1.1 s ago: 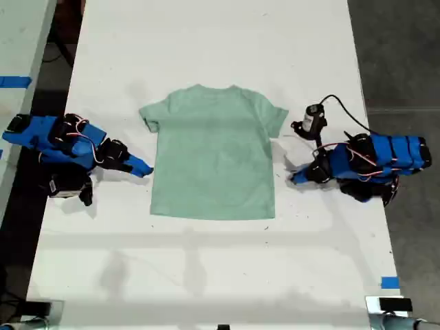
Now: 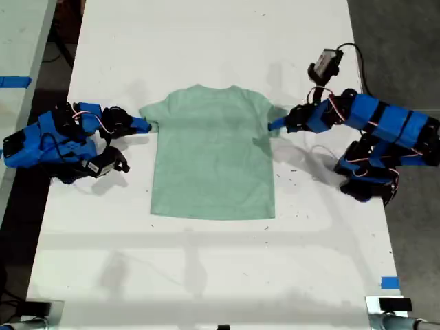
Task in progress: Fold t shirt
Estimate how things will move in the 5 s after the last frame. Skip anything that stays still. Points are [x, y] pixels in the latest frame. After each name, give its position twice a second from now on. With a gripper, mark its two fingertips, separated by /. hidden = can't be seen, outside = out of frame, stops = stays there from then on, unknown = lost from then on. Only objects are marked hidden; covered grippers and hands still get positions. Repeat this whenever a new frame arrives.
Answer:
robot's right gripper: [284, 127]/[296, 131] [295, 110]/[303, 116] [278, 113]/[282, 116] [261, 101]/[262, 101] [221, 123]/[224, 123] [235, 115]/[249, 115] [279, 165]/[280, 165] [289, 167]/[290, 167] [289, 167]/[290, 167] [289, 167]/[290, 167] [289, 171]/[290, 171]

